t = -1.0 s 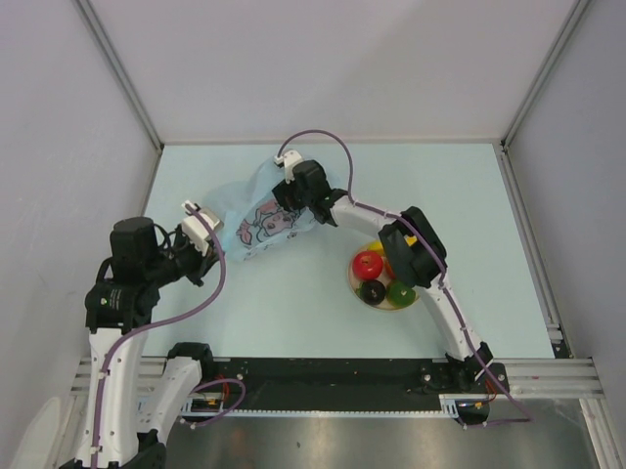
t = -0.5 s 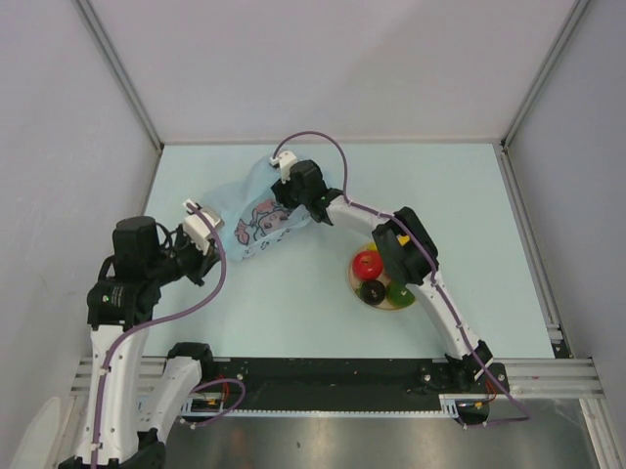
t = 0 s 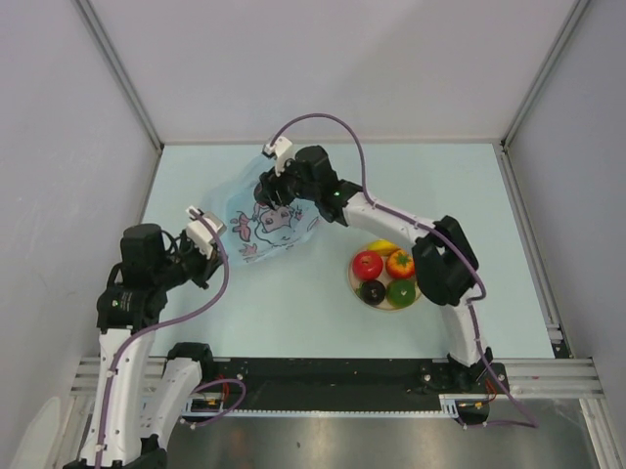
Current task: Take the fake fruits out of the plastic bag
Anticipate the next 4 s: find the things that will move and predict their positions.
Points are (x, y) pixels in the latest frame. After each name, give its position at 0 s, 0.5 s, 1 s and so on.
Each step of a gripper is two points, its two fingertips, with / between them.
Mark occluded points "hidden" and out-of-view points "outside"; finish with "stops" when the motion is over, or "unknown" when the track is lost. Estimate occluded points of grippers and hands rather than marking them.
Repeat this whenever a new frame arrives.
dark purple round fruit: (264, 192) hidden hidden hidden hidden hidden (389, 273) stops
robot's left gripper: (226, 256)/(226, 256) (234, 251)/(234, 251) (240, 242)/(240, 242) (240, 237)/(240, 237) (237, 237)/(237, 237) (236, 238)/(236, 238) (237, 240)/(237, 240) (219, 221)/(246, 234) (167, 200)/(204, 204)
robot's right gripper: (259, 196)/(270, 184) (311, 242)/(320, 224) (386, 254)/(395, 236) (387, 290)/(389, 270) (385, 290)/(384, 271) (387, 295)/(387, 260) (391, 265)/(410, 233) (462, 214)/(497, 220) (469, 225)/(503, 236)

